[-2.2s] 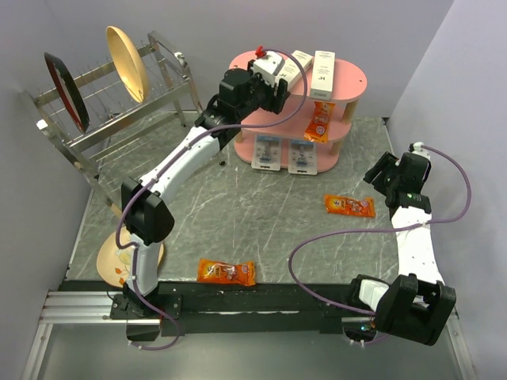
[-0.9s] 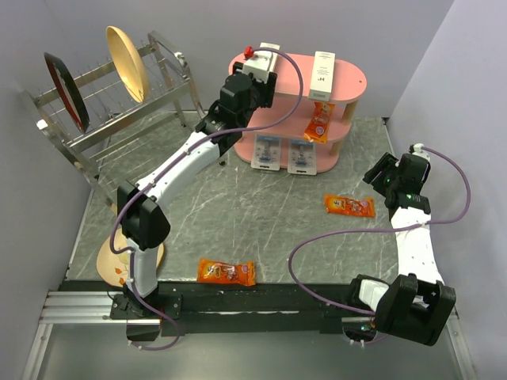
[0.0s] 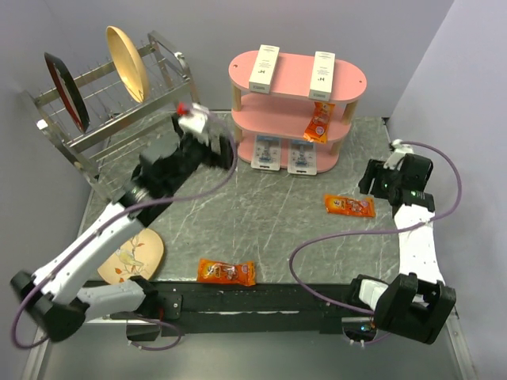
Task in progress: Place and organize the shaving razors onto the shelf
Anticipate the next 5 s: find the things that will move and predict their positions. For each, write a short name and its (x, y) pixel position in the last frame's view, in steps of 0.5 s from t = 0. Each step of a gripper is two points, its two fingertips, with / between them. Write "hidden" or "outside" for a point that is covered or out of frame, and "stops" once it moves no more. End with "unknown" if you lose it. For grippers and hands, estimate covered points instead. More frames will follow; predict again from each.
orange razor pack: (349, 206) (349, 206) (358, 212) (343, 199) (304, 212) (281, 225) stops
robot's left gripper: (210, 127)/(239, 141) (238, 182)/(253, 203) (237, 182)/(253, 203) (239, 182)/(256, 200) (237, 191)/(256, 203) (252, 227)/(268, 226) (262, 238)/(274, 232) (278, 239)/(284, 236) (273, 243)/(284, 238) (277, 249)/(287, 244) (275, 244)/(282, 239)
robot's right gripper: (360, 184)/(378, 186) (359, 206)/(370, 196) (362, 218)/(365, 207) (355, 204)/(356, 202) (317, 204)/(324, 205) (315, 193)/(329, 202) (332, 197)/(344, 208) (334, 193)/(346, 204) (330, 200)/(338, 206) (311, 230)/(312, 231) (293, 231)/(294, 232)

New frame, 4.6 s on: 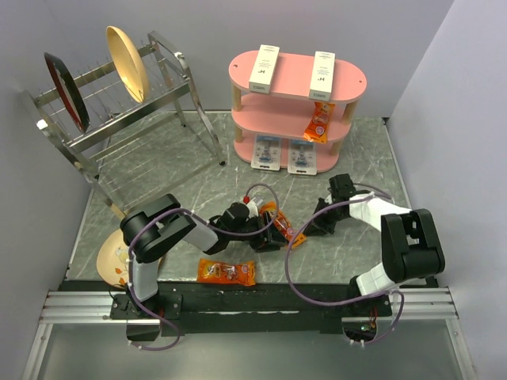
orange razor pack: (282, 225) (280, 226) (282, 225) (277, 217) (279, 180) (283, 152) (285, 139) (286, 143) (285, 138) (284, 131) (285, 129)
robot's left gripper: (279, 248)/(288, 242) (273, 243)/(278, 239) (277, 241)/(281, 239) (272, 234)/(272, 234) (267, 203)/(267, 203) (272, 164)/(272, 164) (273, 154)/(273, 154) (277, 160)/(277, 160) (278, 153)/(278, 153) (277, 149)/(277, 149) (278, 145)/(278, 145)
robot's right gripper: (304, 232)/(305, 233) (292, 231)/(294, 232) (292, 230)/(293, 231) (294, 228)/(296, 229) (318, 202)/(320, 203) (342, 202)/(345, 203) (344, 200)/(347, 201) (347, 199)/(349, 200) (350, 202)/(353, 204) stops

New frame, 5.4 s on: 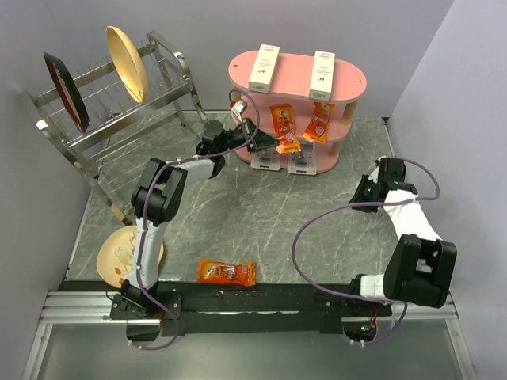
robot's left gripper: (279, 142)/(279, 142) (274, 138)/(276, 135) (269, 143)/(271, 139) (282, 151)/(284, 149) (281, 146)/(283, 143) (284, 145)/(284, 145) (280, 145)/(280, 145) (283, 151)/(283, 151) (281, 147)/(283, 146) (274, 149)/(277, 147) (291, 170)/(291, 170)

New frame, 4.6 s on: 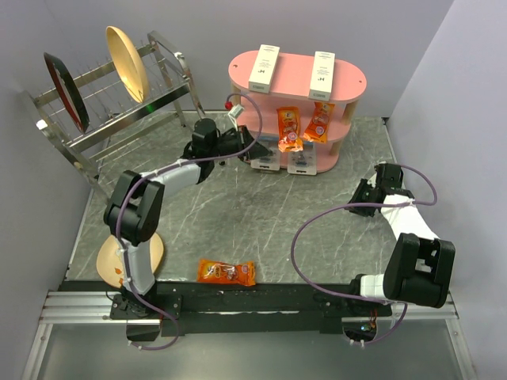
orange razor pack: (289, 129) (289, 126) (288, 123) stops
orange razor pack: (227, 272) (227, 272) (227, 272) (227, 272) (227, 272) (227, 272) (227, 272) (227, 272) (229, 268) (236, 221) (245, 144)
robot's left gripper: (273, 154)/(273, 154) (294, 167)/(294, 167) (292, 146)/(293, 146) (282, 142)/(283, 142) (247, 168)/(257, 186) (210, 183)/(223, 204) (148, 159)/(177, 169) (137, 167)/(164, 170) (140, 163)/(166, 166) (150, 165)/(173, 167) (185, 151)/(203, 155)
robot's right gripper: (346, 207)/(350, 209) (346, 209)/(349, 211) (347, 211)/(350, 213) (347, 211)/(350, 213) (345, 209)/(352, 213) (282, 216)/(291, 202) (254, 259)/(258, 247) (241, 271)/(244, 261) (245, 278)/(246, 276) (249, 227)/(250, 226) (246, 163)/(248, 163)

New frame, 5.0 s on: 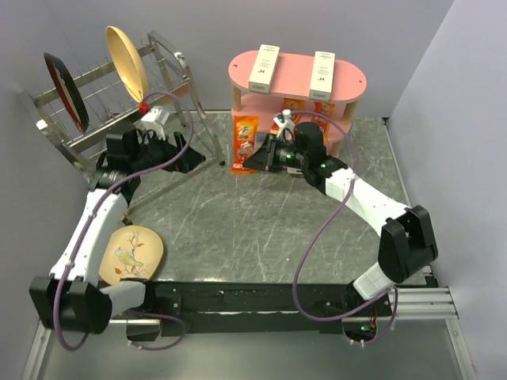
orange razor pack: (245, 145) (251, 125) (256, 129) (255, 126) (257, 125) (260, 126) (260, 126) (258, 124) (258, 122) (258, 120) (258, 116)
robot's left gripper: (185, 153)/(204, 157) (208, 159)/(211, 160) (232, 165)/(232, 165) (245, 163)/(245, 163) (251, 155)/(251, 155) (257, 153)/(257, 153) (256, 154)/(256, 154) (257, 155)/(257, 155) (258, 152)/(258, 152) (259, 148)/(259, 148) (262, 143)/(262, 143)
robot's right gripper: (245, 163)/(246, 164) (246, 143)/(246, 144) (249, 146)/(250, 147) (247, 142)/(248, 143) (248, 142)/(251, 146) (251, 140)/(253, 143) (250, 141)/(251, 142) (243, 140)/(248, 145) (246, 133)/(254, 142) (264, 140)/(272, 148) (273, 157)/(283, 162)

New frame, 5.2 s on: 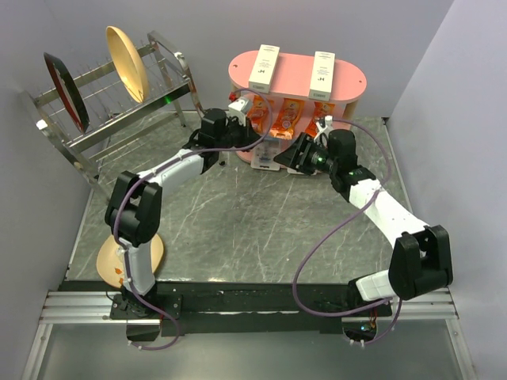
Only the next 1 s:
robot's left gripper: (263, 139)/(263, 139) (262, 140)/(262, 140) (230, 168)/(248, 181)
robot's right gripper: (275, 158)/(285, 162) (278, 159)/(289, 163) (336, 171)/(353, 178)

